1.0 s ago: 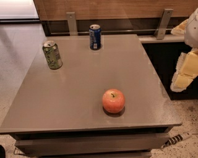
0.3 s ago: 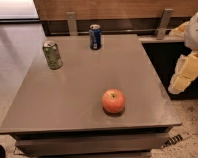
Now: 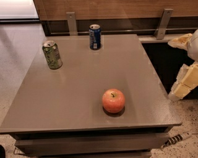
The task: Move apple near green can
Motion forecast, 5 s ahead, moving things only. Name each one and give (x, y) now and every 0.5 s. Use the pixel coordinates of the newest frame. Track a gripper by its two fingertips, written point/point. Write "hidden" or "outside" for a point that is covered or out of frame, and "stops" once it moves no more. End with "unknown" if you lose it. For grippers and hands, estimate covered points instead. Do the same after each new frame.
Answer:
red apple: (114, 101) (114, 101) (114, 101) (114, 101) (114, 101) (114, 101) (114, 101) (113, 100) (110, 96) (110, 96) (109, 92)
robot gripper: (169, 43)/(170, 98) (156, 51)/(159, 103) (142, 54)/(145, 104) (139, 54)/(141, 104) (138, 56)/(140, 105) (131, 62)/(132, 112) (122, 69)/(122, 120) (113, 77)/(113, 119) (107, 85)/(105, 108) (106, 85)/(104, 109) (105, 82)/(104, 104)

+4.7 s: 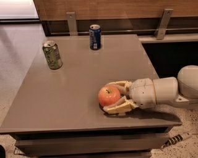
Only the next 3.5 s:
red apple: (109, 96) (109, 90) (102, 72) (89, 52) (79, 51) (74, 56) (74, 58) (73, 58)
robot gripper: (105, 86)/(104, 109) (105, 80)/(103, 102) (99, 63)/(96, 82) (88, 43)/(84, 60) (78, 43)/(73, 58) (74, 49)/(68, 63) (74, 51)/(68, 64) (73, 51)/(67, 64)

